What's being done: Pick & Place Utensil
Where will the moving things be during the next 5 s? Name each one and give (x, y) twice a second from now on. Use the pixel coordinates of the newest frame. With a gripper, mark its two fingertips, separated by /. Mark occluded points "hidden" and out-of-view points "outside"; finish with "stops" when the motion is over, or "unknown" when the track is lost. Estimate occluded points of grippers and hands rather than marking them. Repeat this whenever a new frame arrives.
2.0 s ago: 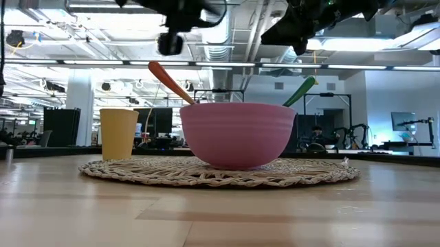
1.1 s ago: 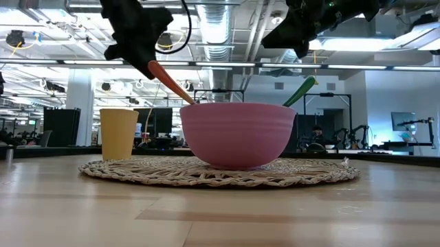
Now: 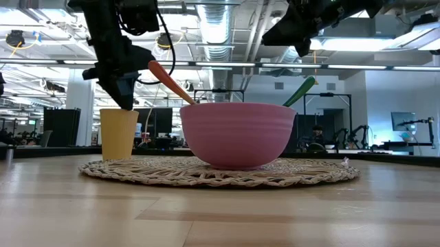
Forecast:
yellow cup: (118, 134) (108, 134) (140, 119) (159, 117) (170, 125) (179, 129) stops
robot's left gripper: (127, 108)/(130, 108) (122, 118)/(123, 118) (142, 109)/(142, 109) (171, 91)/(171, 91) (182, 111)/(182, 110) (187, 101)/(189, 100) (194, 89)/(196, 87) (193, 53)/(196, 48) (197, 72)/(199, 70) (199, 61)/(201, 59) (181, 54)/(183, 52)
robot's right gripper: (263, 39)/(263, 43) (265, 44)/(265, 47) (265, 44)/(265, 48) (265, 44)/(265, 47) (265, 44)/(265, 47) (265, 44)/(265, 47) (265, 44)/(265, 48) (266, 46)/(266, 49) (278, 77)/(280, 79) (310, 127)/(314, 127) (340, 148)/(345, 147)

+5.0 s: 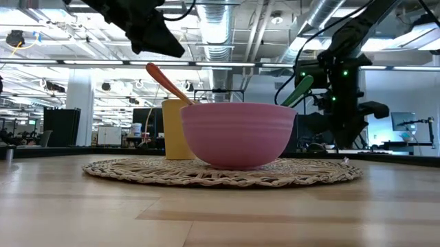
pale pink straw: (345, 162) (345, 162) (345, 162) (345, 162) (335, 161) (330, 161) (328, 161) (325, 161) (318, 161) (294, 129) (267, 90)
robot's right gripper: (340, 148)/(345, 147) (340, 150)/(345, 149) (340, 157)/(345, 156) (348, 163)/(353, 162) (332, 148)/(337, 148) (332, 164)/(338, 164) (321, 147)/(325, 148) (319, 163)/(324, 163) (318, 163)/(319, 163) (286, 131)/(286, 131) (246, 67)/(246, 67)

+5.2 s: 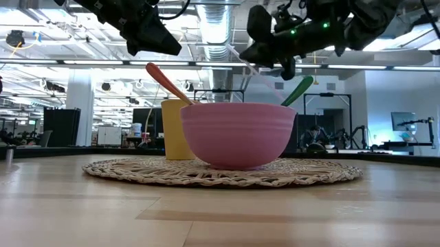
yellow cup: (179, 129) (179, 129) (179, 129) (179, 129) (190, 130) stops
pale pink straw: (256, 74) (235, 62) (203, 54) (189, 63) (189, 97) (179, 101) stops
robot's left gripper: (178, 52)/(180, 49) (179, 51)/(180, 48) (179, 51)/(181, 48) (180, 48)/(181, 45) (180, 47)/(181, 44) (180, 47)/(181, 44) (180, 47)/(181, 44) (172, 25)/(173, 21) (138, 11)/(136, 6) (110, 15)/(107, 10) (103, 13)/(98, 9)
robot's right gripper: (240, 57)/(240, 57) (230, 29)/(230, 30) (199, 20)/(199, 20) (183, 32)/(184, 33) (172, 64)/(173, 65) (170, 63)/(175, 68) (173, 44)/(178, 50) (203, 20)/(206, 25) outside/(259, 1) (299, 8)/(299, 13) (332, 28)/(329, 33)

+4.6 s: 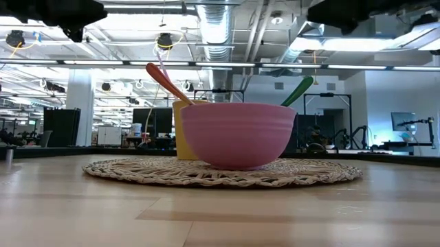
robot's left gripper: (108, 15)/(104, 10) (104, 19)/(99, 15) (111, 38)/(106, 35) (117, 48)/(113, 46) (120, 54)/(117, 51) stops
robot's right gripper: (307, 11)/(306, 16) (337, 29)/(334, 34) (348, 38)/(345, 43) (352, 49)/(347, 53) (356, 48)/(349, 53) (366, 45)/(356, 50) stops

